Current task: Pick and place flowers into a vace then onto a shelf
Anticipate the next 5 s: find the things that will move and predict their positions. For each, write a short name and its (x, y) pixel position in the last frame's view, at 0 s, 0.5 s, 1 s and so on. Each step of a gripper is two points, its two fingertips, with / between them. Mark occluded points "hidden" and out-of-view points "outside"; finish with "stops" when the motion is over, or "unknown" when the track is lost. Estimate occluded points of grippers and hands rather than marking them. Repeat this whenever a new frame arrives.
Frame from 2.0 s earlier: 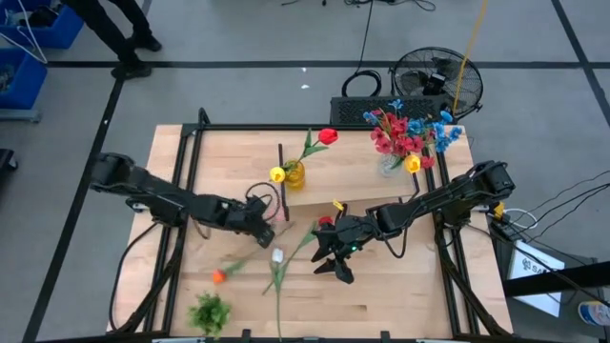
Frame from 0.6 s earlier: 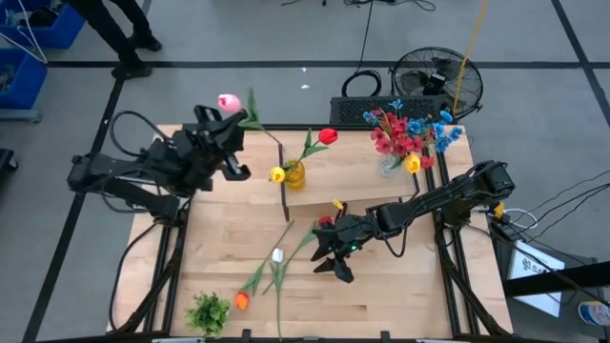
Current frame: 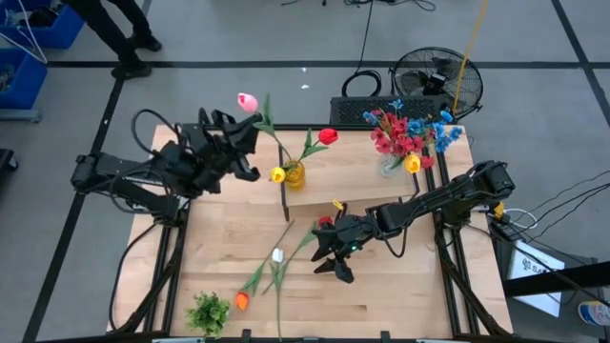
pink tulip: (263, 118) (266, 120) (275, 130) (285, 142) (284, 138) (282, 137) (281, 136) (280, 138) (279, 140) (282, 144) (285, 149)
orange tulip: (258, 273) (258, 273) (258, 273) (258, 273) (258, 273) (258, 273) (258, 273) (258, 273) (258, 273) (267, 268) (278, 261)
white tulip: (277, 284) (277, 284) (277, 284) (277, 284) (277, 284) (277, 284) (277, 284) (277, 284) (277, 284) (282, 291) (289, 300)
robot's left gripper: (260, 116)/(260, 116) (259, 115)/(259, 115) (269, 118)/(269, 118) (286, 135)/(290, 140) (273, 125)/(283, 134) (228, 122)/(243, 133) (251, 197)/(257, 208) (244, 262)/(251, 273) (246, 282)/(254, 293) (249, 287)/(250, 288) (270, 265)/(270, 265)

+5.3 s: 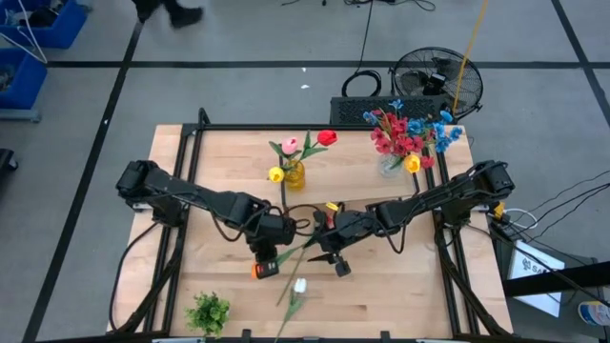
orange tulip: (285, 256) (292, 259) (295, 254) (300, 250) (300, 245) (286, 238) (286, 217) (297, 228) (283, 227) stops
yellow tulip: (281, 172) (281, 172) (281, 172) (281, 172) (277, 167) (260, 148) (265, 157) stops
robot's left gripper: (272, 262)/(272, 262) (277, 264)/(277, 264) (281, 258)/(281, 258) (282, 251)/(283, 255) (276, 251)/(280, 259) (249, 215)/(252, 220) (249, 206)/(249, 216) (236, 186)/(237, 198) (282, 213)/(282, 224) (289, 211)/(287, 232) (302, 220)/(301, 235)
robot's right gripper: (308, 260)/(304, 249) (304, 254)/(300, 243) (304, 252)/(302, 246) (304, 249)/(304, 249) (303, 243)/(303, 242) (289, 235)/(289, 235) (296, 209)/(296, 209) (311, 224)/(311, 223) (302, 222)/(301, 221) stops

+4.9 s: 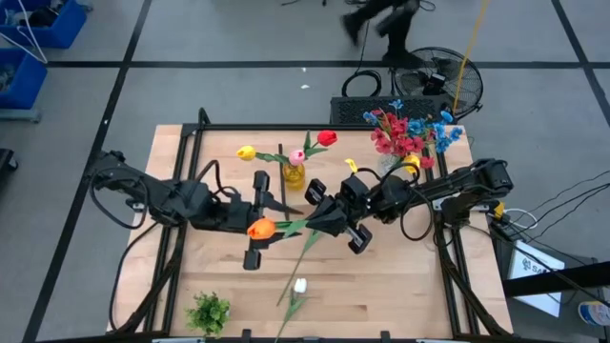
orange tulip: (287, 227) (284, 225) (257, 215) (232, 172) (239, 156) (250, 156) (261, 158) (271, 161) (273, 164) (276, 165) (279, 151)
yellow tulip: (263, 156) (263, 156) (263, 156) (263, 156) (263, 156) (263, 154) (263, 149) (263, 143) (263, 144) (269, 149) (275, 144)
red tulip: (315, 146) (315, 146) (315, 146) (315, 146) (315, 146) (314, 146) (314, 145) (314, 145) (316, 146) (326, 150) (328, 151)
amber glass vase: (295, 175) (295, 175) (295, 175) (295, 175) (295, 175) (295, 175) (295, 175) (295, 175) (297, 175) (307, 174) (309, 173)
robot's left gripper: (303, 215)/(301, 235) (302, 226)/(302, 228) (275, 218)/(275, 220) (243, 164)/(243, 165) (247, 149)/(248, 152) (255, 145)/(256, 148) (277, 150)/(278, 154) (278, 146)/(283, 159) (273, 159)/(276, 172) (268, 175)/(269, 189) (249, 156)/(250, 172)
robot's right gripper: (307, 221)/(306, 221) (306, 228)/(303, 224) (301, 242)/(291, 230) (294, 255)/(290, 245) (322, 274)/(320, 265) (338, 277)/(339, 269) (330, 279)/(329, 271) stops

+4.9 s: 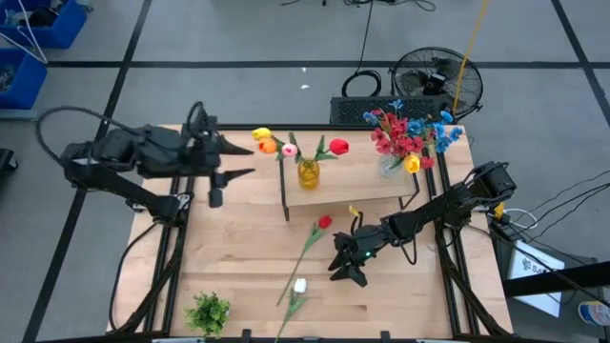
orange tulip: (279, 151) (280, 151) (280, 151) (280, 151) (279, 144) (280, 144) (280, 144) (280, 144) (280, 144) (282, 143) (289, 142)
red tulip: (307, 249) (307, 249) (307, 249) (307, 249) (307, 249) (304, 247) (290, 231) (253, 178) (265, 178) (282, 172) (306, 161)
robot's left gripper: (256, 153)/(257, 169) (232, 215)/(235, 225) (274, 256)/(278, 264) (301, 236)/(306, 245) (308, 233)/(313, 242) (307, 241)/(307, 242) (303, 232)/(303, 232) (246, 185)/(246, 185) (273, 184)/(273, 185) (281, 173)/(281, 173) (305, 160)/(306, 160)

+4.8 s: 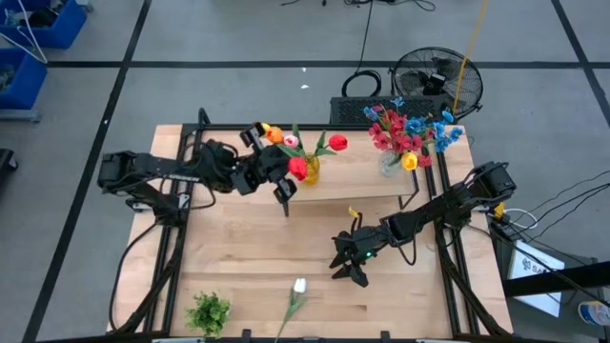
orange tulip: (284, 143) (292, 141) (286, 142) (291, 142) (290, 142) (290, 142) (292, 136) (291, 131) stops
red tulip: (296, 162) (313, 161) (306, 160) (319, 164) (318, 161) (315, 158) (324, 156) (323, 147) (316, 143) (310, 145) (307, 149)
robot's left gripper: (297, 163)/(297, 163) (313, 158)/(313, 158) (303, 161)/(303, 162) (318, 165)/(318, 165) (316, 162)/(316, 162) (313, 159)/(313, 159) (325, 162)/(325, 163) (323, 146)/(324, 146) (309, 145)/(312, 149) (304, 148)/(306, 151) (301, 148)/(307, 154)

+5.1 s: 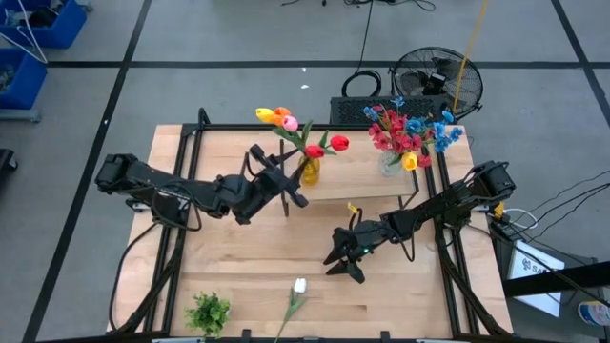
white tulip: (293, 306) (293, 306) (293, 306) (293, 306) (294, 305) (298, 290) (297, 245) (295, 192) (294, 139) (303, 136) (308, 138)
robot's left gripper: (301, 148)/(309, 157) (292, 170)/(303, 183) (288, 267)/(289, 281) (292, 295)/(294, 308) (298, 291)/(299, 300) (303, 284)/(303, 285) (291, 214)/(291, 214) (258, 162)/(258, 162) (294, 134)/(294, 134) (306, 132)/(306, 132) (312, 138)/(312, 138)
robot's right gripper: (326, 273)/(324, 264) (326, 274)/(324, 264) (326, 274)/(323, 264) (327, 274)/(323, 264) (327, 274)/(323, 264) (327, 273)/(323, 264) (326, 272)/(323, 262) (323, 268)/(321, 258) (321, 262)/(319, 252) stops

